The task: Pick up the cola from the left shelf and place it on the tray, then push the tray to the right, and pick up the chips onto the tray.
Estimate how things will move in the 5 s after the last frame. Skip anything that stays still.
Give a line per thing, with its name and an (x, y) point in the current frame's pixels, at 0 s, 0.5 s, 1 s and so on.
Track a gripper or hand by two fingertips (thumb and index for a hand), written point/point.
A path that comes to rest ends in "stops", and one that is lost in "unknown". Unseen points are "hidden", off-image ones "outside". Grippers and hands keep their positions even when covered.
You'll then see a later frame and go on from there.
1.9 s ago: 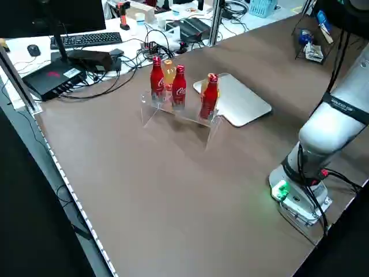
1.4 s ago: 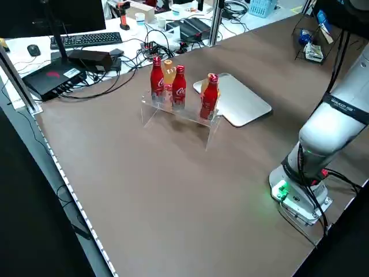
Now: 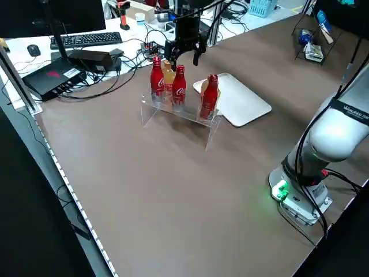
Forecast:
red cola bottle: (179, 89) (179, 89) (179, 89) (180, 88) (182, 81) (184, 74) (196, 49) (207, 41) (214, 53) (222, 64) (226, 76)
black two-finger gripper: (174, 69)/(196, 65) (174, 71)/(192, 67) (175, 73)/(189, 70) (176, 72)/(186, 71) (178, 64)/(188, 63) (180, 55)/(191, 54) (195, 28)/(205, 26) (207, 19)/(215, 19) (214, 34)/(222, 33) (222, 48)/(229, 48) (226, 61)/(233, 62)

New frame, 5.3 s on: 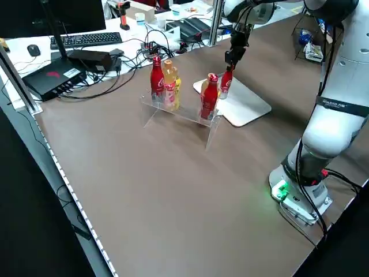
red cola bottle: (227, 83) (228, 82) (228, 82) (228, 82) (228, 82) (228, 82) (228, 82) (228, 82) (228, 82) (231, 81) (243, 77)
white rectangular tray: (232, 99) (232, 99) (232, 99) (232, 99) (232, 99) (232, 99) (232, 99) (232, 99) (232, 99) (236, 98) (247, 93)
black two-finger gripper: (227, 69)/(234, 69) (228, 68)/(235, 67) (227, 67)/(236, 64) (216, 57)/(228, 53) (211, 70)/(222, 66) (206, 83)/(217, 79) (202, 95)/(212, 91) (204, 97)/(210, 94) (205, 97)/(209, 94) (210, 96)/(214, 93) (224, 92)/(228, 90)

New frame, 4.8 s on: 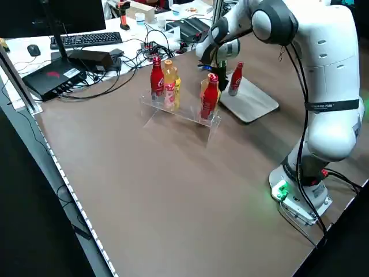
red cola bottle: (236, 80) (253, 72) (265, 69) (274, 67) (281, 65) stops
white rectangular tray: (240, 96) (256, 88) (267, 85) (276, 82) (283, 81) stops
teal chips packet: (347, 1) (347, 1) (331, 15) (306, 37) (289, 55) (289, 64) (290, 70) stops
black two-finger gripper: (217, 94)/(221, 92) (234, 89)/(238, 87) (246, 86)/(250, 84) (256, 84)/(260, 83) (258, 81)/(263, 79) (239, 74)/(248, 70) (223, 64)/(235, 58) (213, 47)/(227, 43) (210, 30)/(225, 27) (209, 16)/(225, 14) (209, 13)/(227, 11)
five-fingered robot hand: outside outside outside outside (288, 50)/(281, 54) (287, 53)/(280, 55) (286, 53)/(278, 55) (285, 51)/(278, 51) (290, 32)/(284, 33) (296, 13)/(290, 16) outside

